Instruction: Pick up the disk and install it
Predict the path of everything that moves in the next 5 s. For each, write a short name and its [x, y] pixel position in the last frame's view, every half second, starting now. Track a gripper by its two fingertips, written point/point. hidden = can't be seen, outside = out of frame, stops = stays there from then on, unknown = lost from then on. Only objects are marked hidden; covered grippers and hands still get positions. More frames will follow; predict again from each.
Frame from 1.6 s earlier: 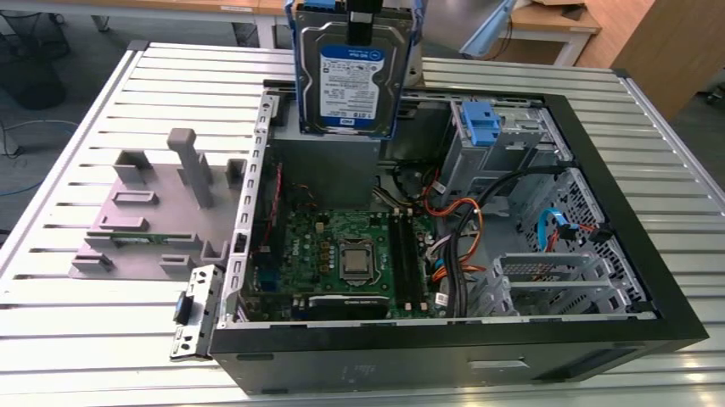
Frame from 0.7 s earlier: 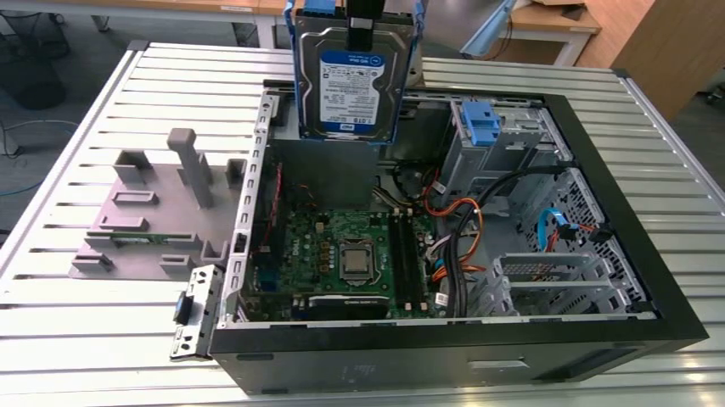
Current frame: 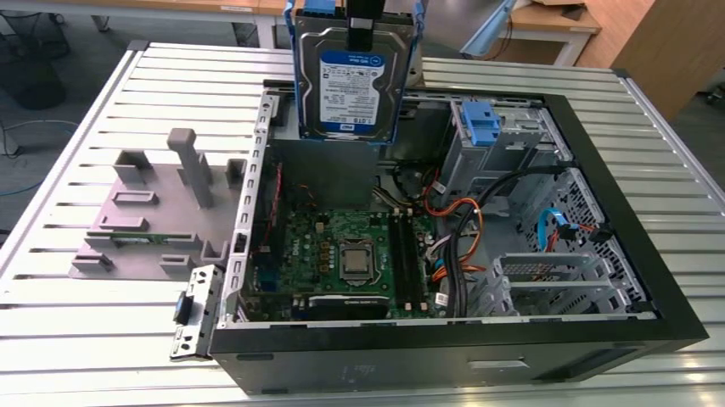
hard drive in blue caddy: [351, 75] [351, 76] [351, 79] [352, 83] [352, 88] [352, 90] [352, 90] [355, 90] [367, 92] [380, 93] [391, 95]
black two-finger gripper: [359, 50]/[360, 38] [360, 52]/[360, 41] [360, 55]/[360, 44] [361, 60]/[361, 48] [361, 65]/[361, 53] [361, 68]/[361, 55] [361, 68]/[361, 55] [364, 69]/[364, 57] [377, 69]/[377, 57] [391, 72]/[390, 59] [403, 75]/[402, 62]

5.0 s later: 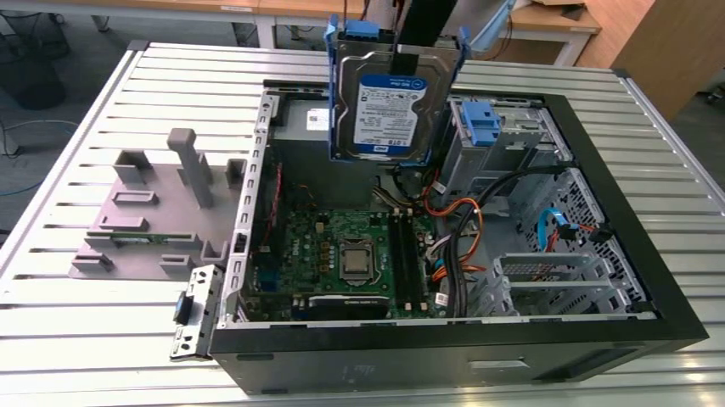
hard drive in blue caddy: [391, 95] [398, 102] [405, 109] [410, 116] [414, 125] [419, 133] [423, 141] [426, 148] [429, 155] [430, 162] [433, 168]
black two-finger gripper: [403, 75]/[402, 62] [411, 82]/[409, 69] [418, 90]/[416, 76] [424, 98]/[421, 85] [428, 107]/[426, 93] [432, 115]/[430, 101] [437, 125]/[435, 110] [441, 133]/[438, 118] [444, 141]/[441, 126] [447, 148]/[444, 133] [450, 155]/[447, 139]

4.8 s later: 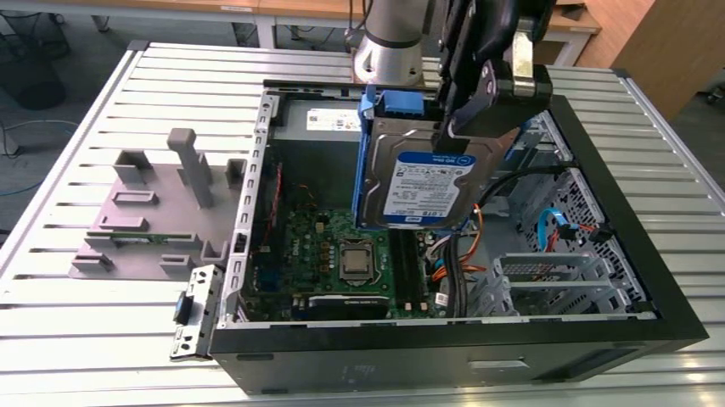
hard drive in blue caddy: [432, 166] [434, 171] [437, 177] [439, 179] [448, 180] [461, 180] [472, 181] [478, 182] [483, 189] [489, 198] [495, 204]
black two-finger gripper: [449, 153]/[445, 137] [452, 159]/[449, 142] [455, 165]/[452, 148] [457, 168]/[454, 151] [467, 168]/[463, 151] [481, 169]/[477, 152] [493, 169]/[488, 152] [499, 171]/[495, 154] [506, 179]/[501, 161] [513, 189]/[508, 171] [520, 196]/[514, 178]

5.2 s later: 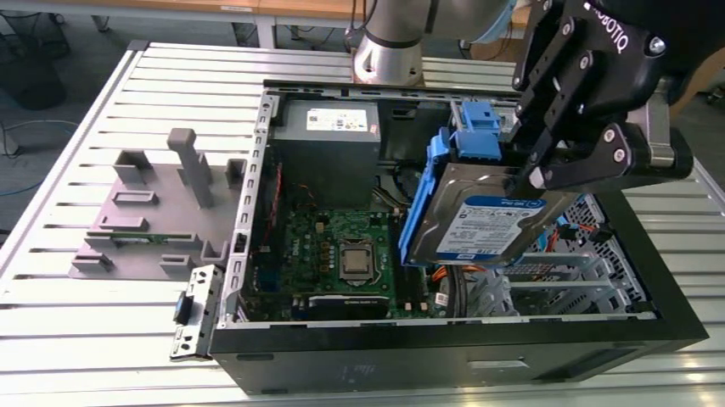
hard drive in blue caddy: [497, 207] [511, 207] [525, 207] [538, 208] [552, 208] [563, 209] [572, 211] [580, 213] [591, 214] [606, 215] [615, 217]
black two-finger gripper: [522, 199]/[517, 181] [537, 199]/[531, 181] [552, 200]/[545, 182] [567, 201]/[560, 182] [582, 201]/[574, 183] [594, 202]/[586, 184] [605, 205]/[596, 187] [616, 207]/[607, 189] [629, 209]/[620, 191] [647, 211]/[637, 193] [658, 212]/[647, 194]

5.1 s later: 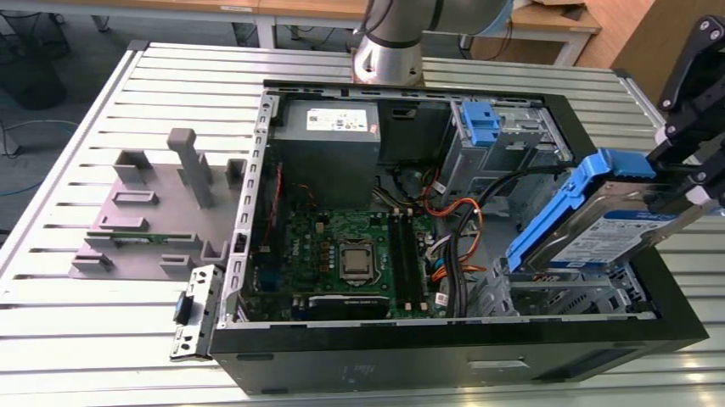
black two-finger gripper: [659, 213]/[648, 194] [657, 215]/[646, 197] [654, 216]/[642, 197] [650, 215]/[639, 197] [650, 216]/[639, 198] [649, 217]/[638, 199] stops

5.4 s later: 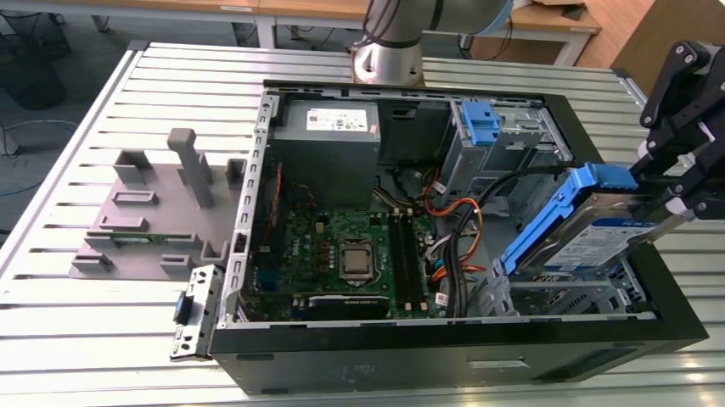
hard drive in blue caddy: [603, 224] [598, 229] [593, 234] [589, 238] [585, 241] [584, 243] [582, 244] [579, 246] [577, 248] [574, 250] [572, 252]
black two-finger gripper: [642, 220]/[631, 202] [635, 228]/[625, 209] [629, 233]/[618, 216] [622, 238]/[613, 220] [617, 241]/[608, 224] [615, 243]/[606, 226] [613, 245]/[604, 228] [611, 247]/[602, 230] [608, 250]/[599, 233] [605, 253]/[596, 236] [602, 256]/[594, 240]

